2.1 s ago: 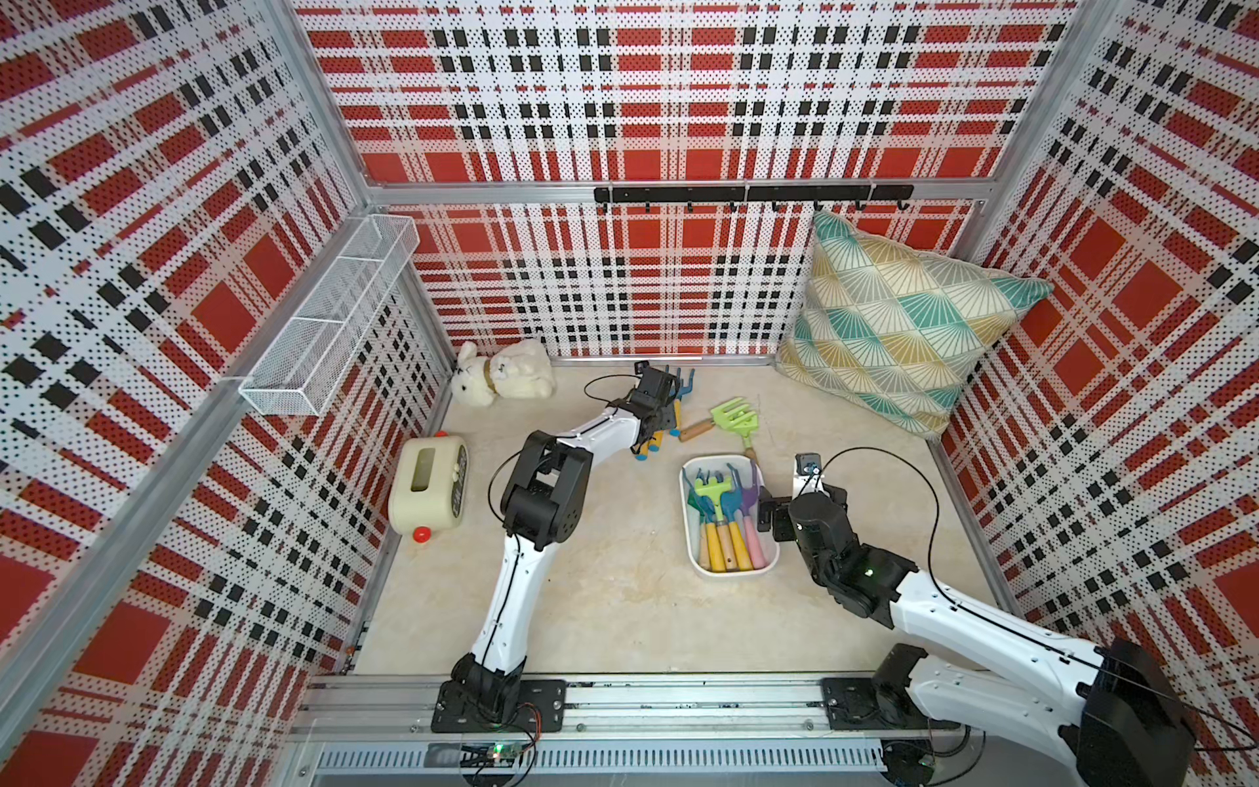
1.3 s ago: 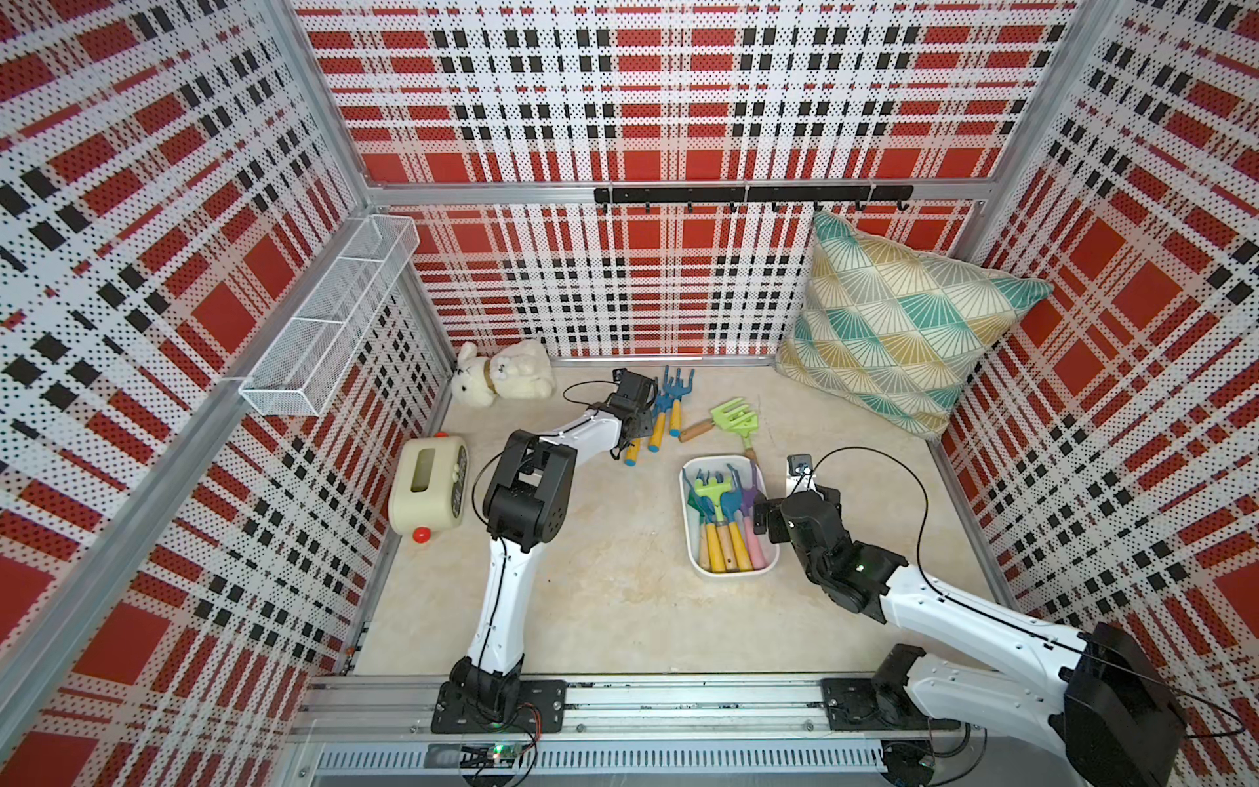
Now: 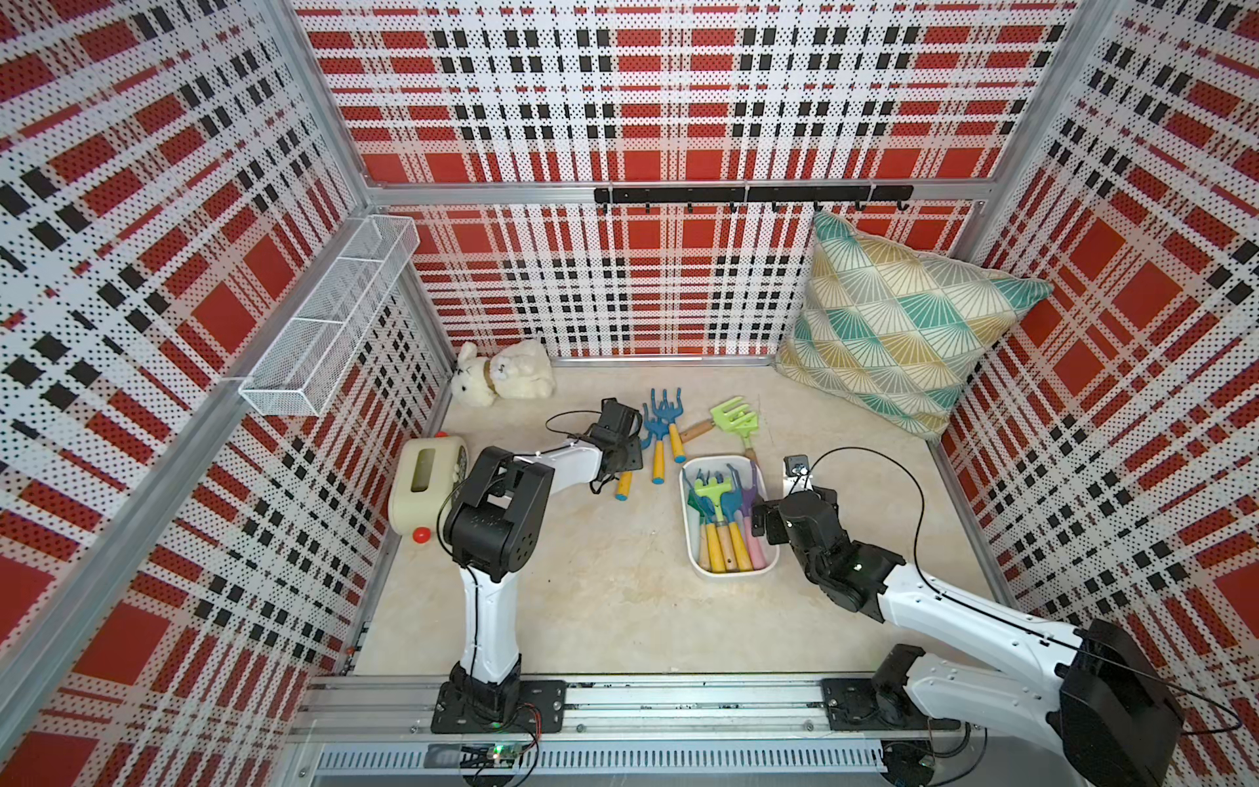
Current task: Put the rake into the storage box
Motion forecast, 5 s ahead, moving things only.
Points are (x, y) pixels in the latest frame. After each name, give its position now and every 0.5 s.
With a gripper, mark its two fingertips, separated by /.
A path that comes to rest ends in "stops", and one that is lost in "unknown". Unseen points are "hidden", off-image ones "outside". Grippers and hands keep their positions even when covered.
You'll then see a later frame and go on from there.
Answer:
blue rake with yellow handle: (627, 456) (632, 460) (626, 458) (614, 453) (586, 440) (634, 432) (715, 496) (724, 509) (726, 517) stops
blue rake with yellow handle: (657, 439) (659, 440) (653, 441) (645, 444) (640, 467) stops
blue rake with yellow handle: (673, 427) (673, 428) (668, 431) (661, 434) (644, 444) stops
robot's left gripper: (613, 457)/(638, 454) (615, 452)/(648, 450) (619, 469)/(636, 468) (606, 458)/(618, 457) (569, 451)/(581, 452) (634, 447)/(647, 447) (710, 517)/(722, 516) (722, 529)/(733, 527) (711, 524)/(739, 520) (650, 476)/(687, 468) (584, 474)/(625, 464)
robot's right gripper: (755, 495)/(807, 488) (754, 495)/(805, 488) (753, 496)/(805, 489) (753, 496)/(805, 489) (753, 496)/(804, 489) (766, 484)/(818, 483) (792, 478)/(844, 485) (786, 480)/(837, 486) (780, 485)/(830, 488) (757, 498)/(791, 495) (726, 523)/(750, 519)

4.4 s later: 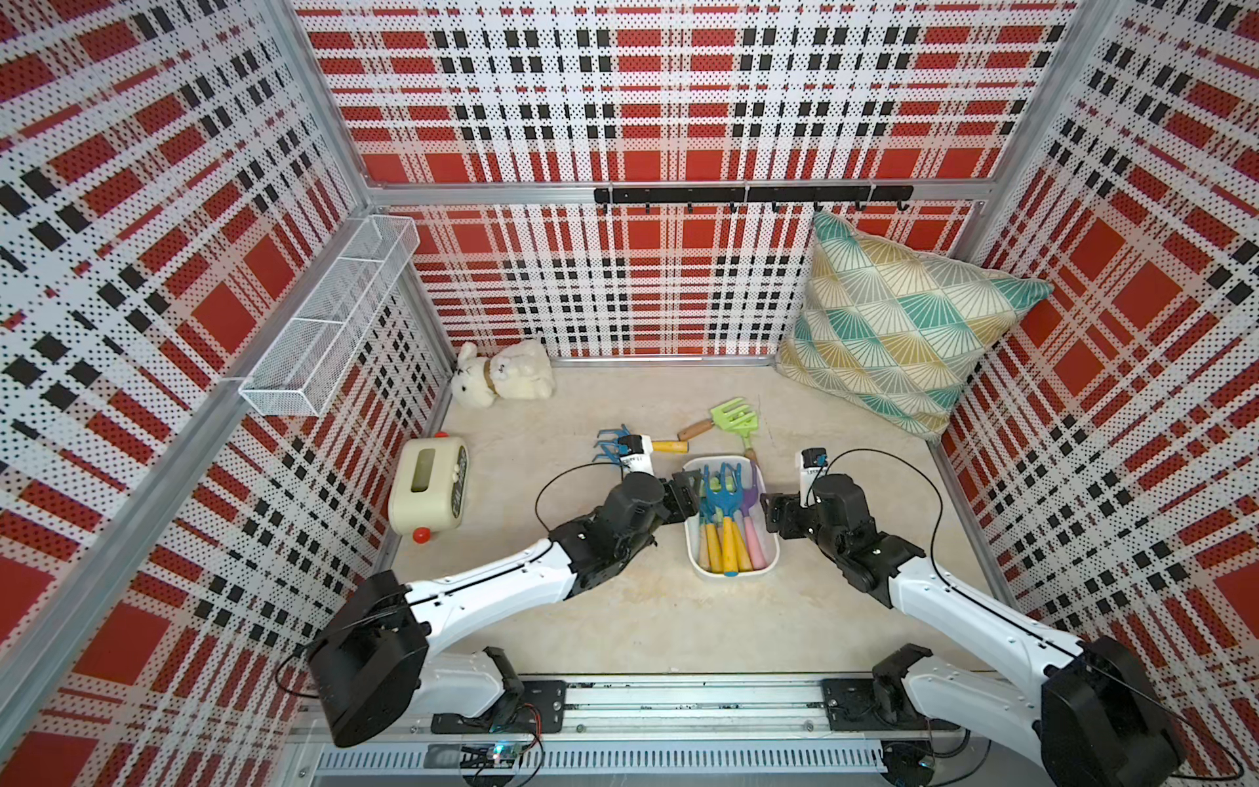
robot's left gripper: (664, 481)/(698, 474) (588, 472)/(628, 461) (568, 474)/(609, 463) (564, 474)/(605, 463) (561, 474)/(602, 463) (560, 474)/(602, 463) (558, 473)/(599, 462) (555, 473)/(597, 462) (553, 474)/(595, 463) (541, 480)/(580, 463) (531, 483)/(567, 464)
robot's right gripper: (762, 497)/(799, 495) (728, 521)/(753, 516) (721, 521)/(733, 520) (730, 513)/(741, 513) (736, 516)/(746, 515) (738, 521)/(752, 520) (736, 513)/(755, 511) (735, 523)/(749, 521) (731, 508)/(754, 505) (699, 476)/(727, 470) (635, 454)/(660, 444)

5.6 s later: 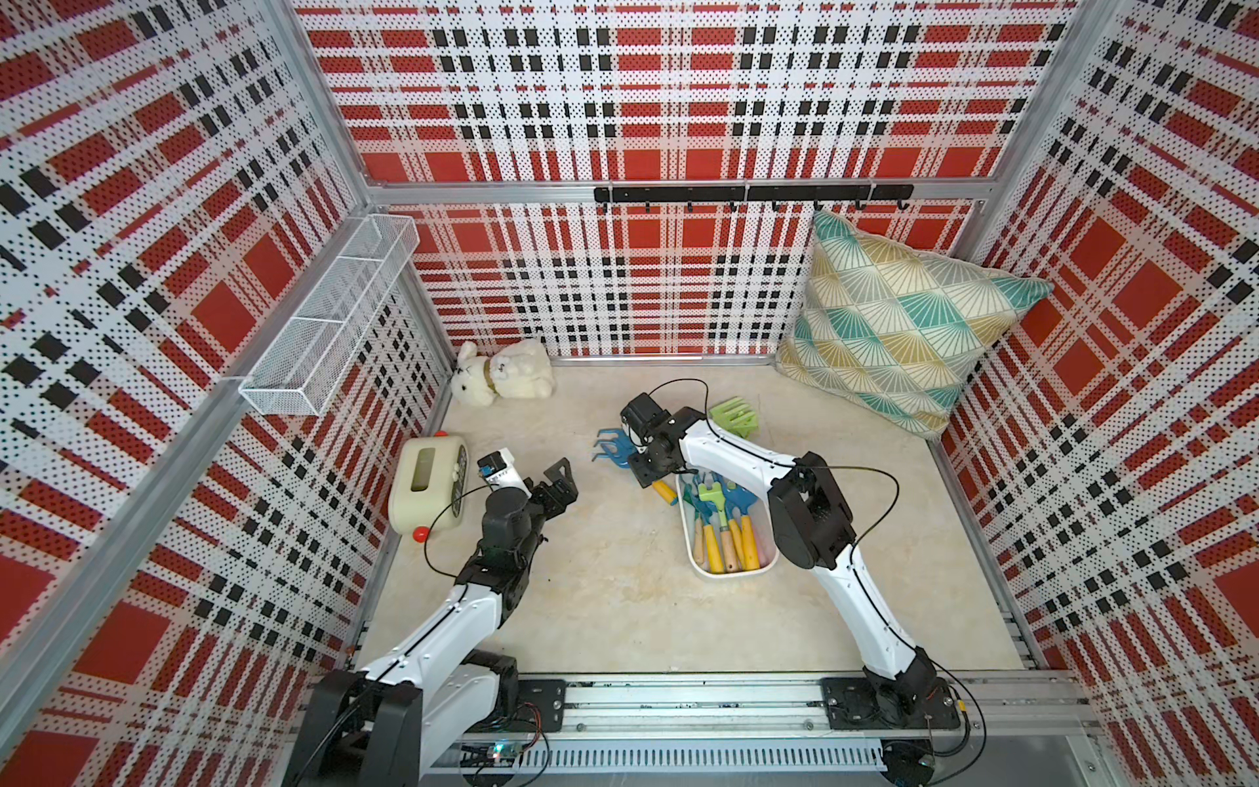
blue rake with yellow handle: (639, 468) (628, 480) (622, 477) (675, 470) (702, 487) (719, 511) (720, 519) stops
blue rake with yellow handle: (643, 445) (635, 458) (624, 468) (618, 478) (618, 480) (618, 480) (618, 480) (618, 480) (618, 480) (616, 487) (617, 510)
robot's right gripper: (637, 477)/(657, 466) (633, 489)/(642, 484) (623, 495)/(632, 490) (664, 473)/(675, 470) (718, 510)/(729, 508) (712, 523)/(724, 521) (706, 528)/(730, 524) (664, 501)/(688, 494) (614, 495)/(638, 480) (616, 503)/(635, 488) (617, 520)/(623, 516)

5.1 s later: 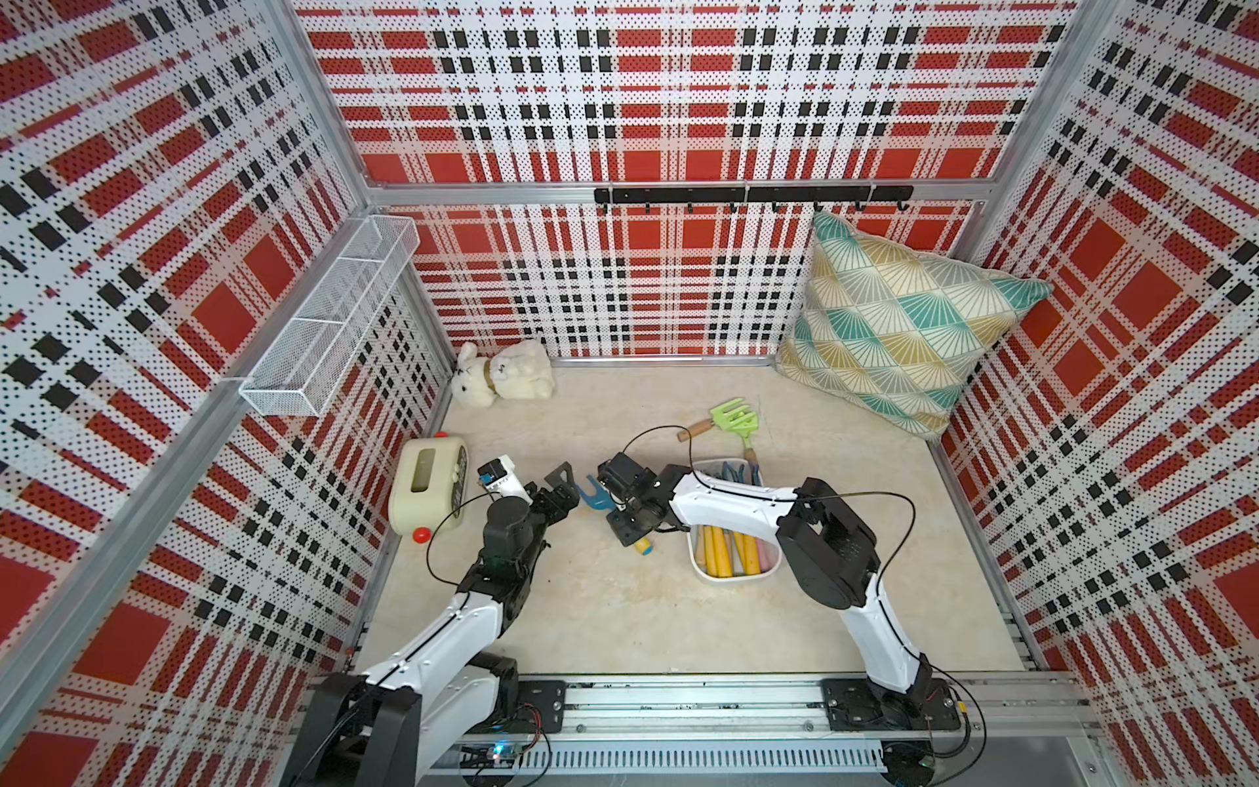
blue rake with yellow handle: (618, 515) (665, 474) (724, 508) (728, 519) stops
green fork with wooden handle: (716, 419) (716, 419) (716, 419) (716, 419) (716, 419) (716, 419) (716, 419) (716, 419) (721, 422) (742, 430) (763, 438)
small green rake with wooden handle: (748, 439) (748, 439) (748, 439) (748, 439) (748, 439) (748, 439) (748, 439) (748, 439) (748, 439) (762, 439) (784, 440)
robot's left gripper: (535, 484)/(570, 466) (560, 484)/(604, 474) (569, 482)/(616, 475) (572, 481)/(619, 475) (572, 480)/(619, 474) (566, 482)/(613, 474) (556, 479)/(597, 466) stops
robot's right gripper: (622, 526)/(630, 521) (664, 500)/(675, 496) (731, 527)/(743, 526) (726, 537)/(738, 536) (722, 527)/(754, 525) (723, 448)/(766, 448) (710, 422)/(748, 423) (689, 420)/(720, 425) (691, 426)/(724, 430) (732, 440)/(759, 444) (760, 455)/(788, 456)

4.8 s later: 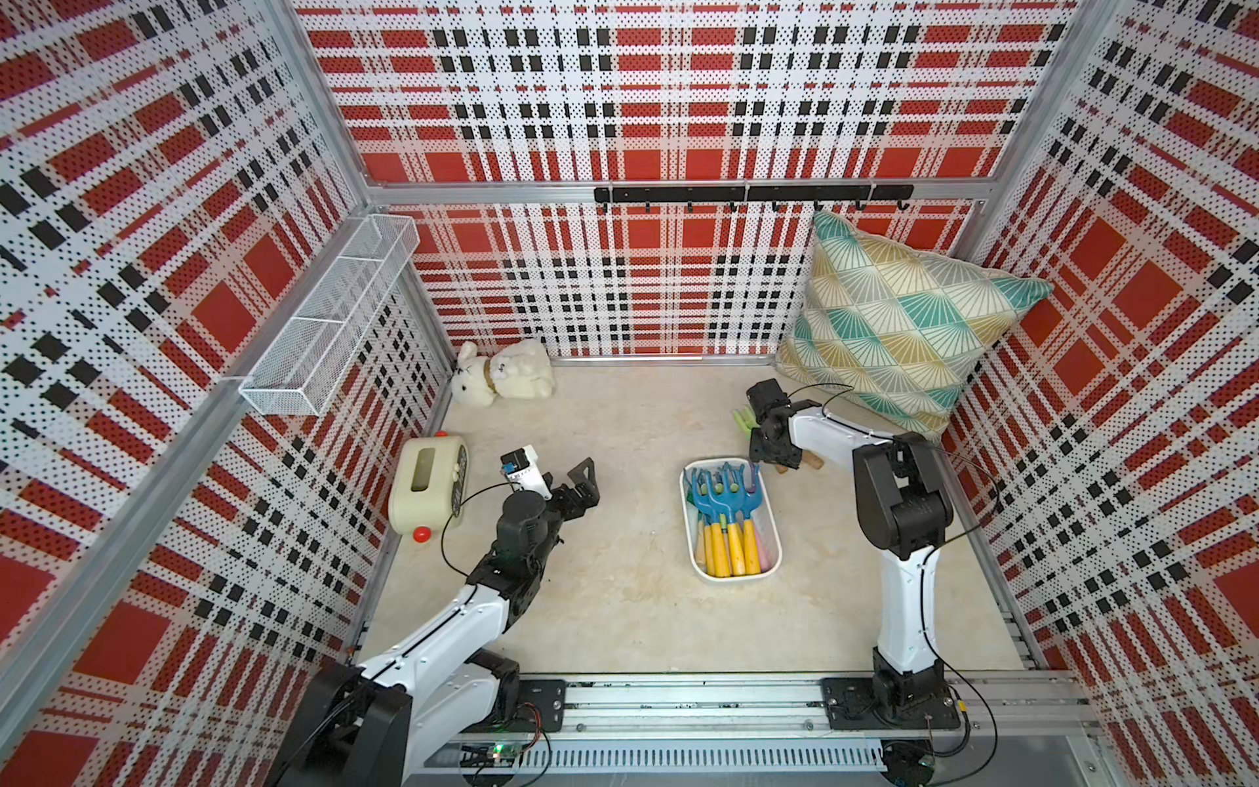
green fork with wooden handle: (763, 437) (763, 439) (759, 441) (757, 429) (764, 435) (754, 496) (739, 520) stops
robot's left gripper: (548, 476)/(590, 462) (555, 482)/(596, 469) (569, 483)/(611, 472) (568, 478)/(611, 467) (561, 470)/(603, 459) (561, 470)/(603, 459) (562, 470)/(605, 460) (594, 478)/(639, 477) (617, 480)/(664, 485) (584, 475)/(627, 468) (607, 457)/(646, 447)
robot's right gripper: (758, 454)/(783, 456) (758, 446)/(784, 445) (756, 460)/(774, 458) (754, 448)/(765, 448) (754, 457)/(766, 458) (751, 528)/(763, 528) (738, 544)/(751, 544) (731, 546)/(761, 546) (771, 485)/(805, 491) (787, 449)/(817, 459) (773, 460)/(795, 467)

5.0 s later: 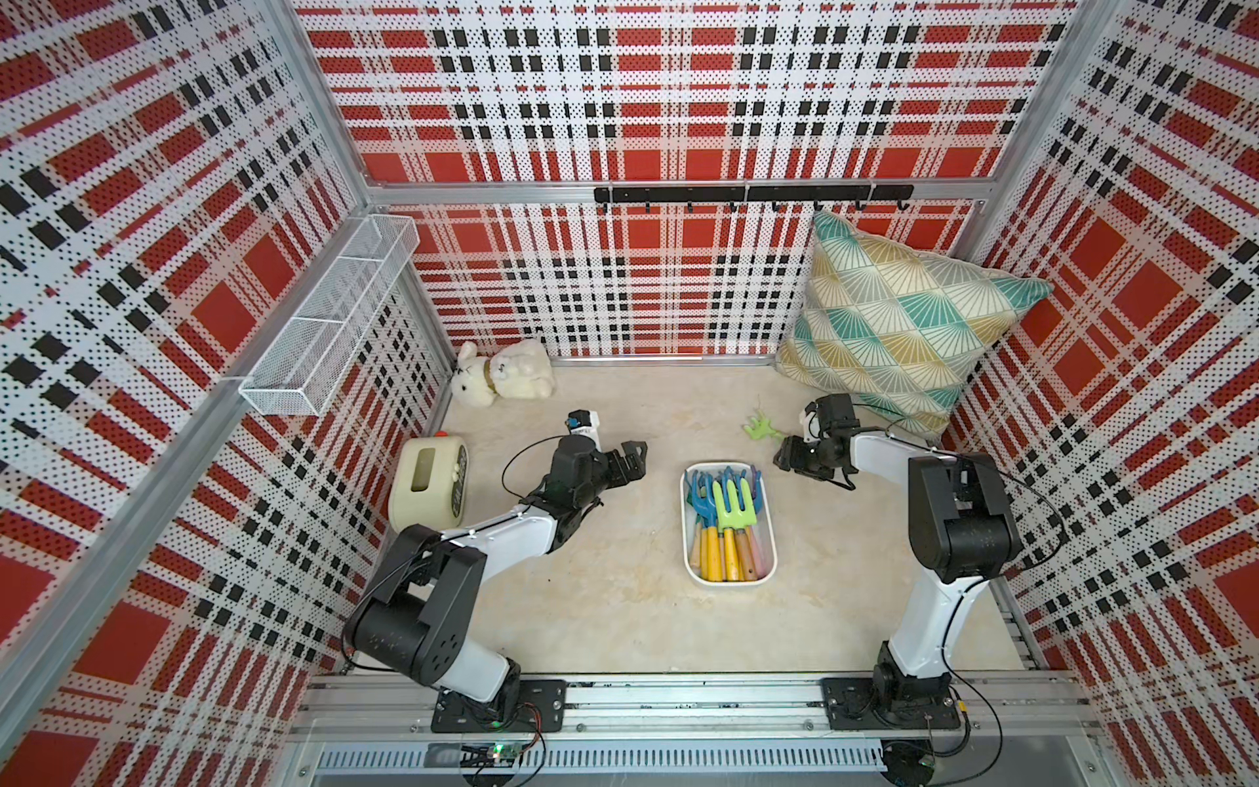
small green rake with wooden handle: (781, 441) (782, 440) (783, 441) (776, 445) (769, 447) (749, 447) (699, 450) (637, 510) (615, 550) stops
robot's left gripper: (607, 457)/(646, 447) (613, 460)/(652, 449) (608, 457)/(648, 446) (634, 453)/(674, 445) (645, 448)/(685, 440) (629, 451)/(669, 442) (607, 457)/(647, 446) (563, 483)/(602, 467) (570, 526)/(609, 507) (593, 563)/(637, 547) (617, 569)/(631, 565)
robot's right gripper: (773, 460)/(795, 467) (777, 423)/(810, 431) (778, 443)/(808, 449) (772, 471)/(789, 476) (762, 452)/(772, 454) (760, 445)/(771, 448) (727, 423)/(738, 424) (619, 531)/(631, 528) (601, 543)/(635, 537) (676, 506)/(722, 504) (716, 504)/(763, 505)

